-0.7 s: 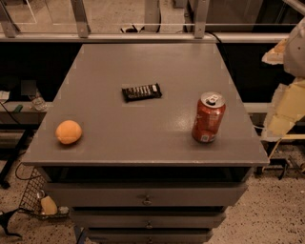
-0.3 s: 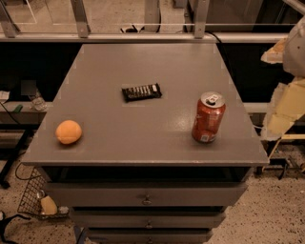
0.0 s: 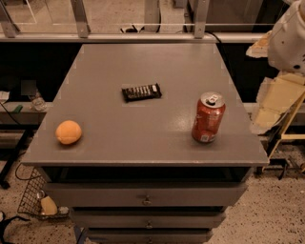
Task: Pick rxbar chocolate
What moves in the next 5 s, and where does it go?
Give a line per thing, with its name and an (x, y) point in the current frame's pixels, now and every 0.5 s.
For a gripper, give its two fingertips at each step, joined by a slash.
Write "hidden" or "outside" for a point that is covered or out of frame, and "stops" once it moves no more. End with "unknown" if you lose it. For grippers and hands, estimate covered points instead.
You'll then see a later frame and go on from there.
robot gripper: (256, 131)/(249, 53) (227, 115)/(210, 42) (208, 108)/(186, 39) (196, 105)/(172, 40) (183, 99)/(158, 41) (170, 97)/(151, 47) (163, 100)/(149, 57) (158, 102)/(145, 63) (153, 105)/(141, 67) (149, 107)/(138, 70) (147, 107)/(139, 74)

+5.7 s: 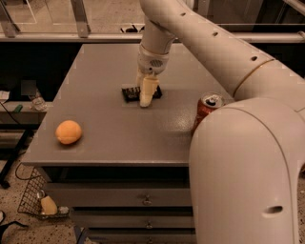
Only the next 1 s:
black rxbar chocolate bar: (142, 92) (143, 92) (146, 81)
robot gripper: (144, 105)/(139, 83) (144, 98)/(142, 85) (147, 87)/(144, 74)

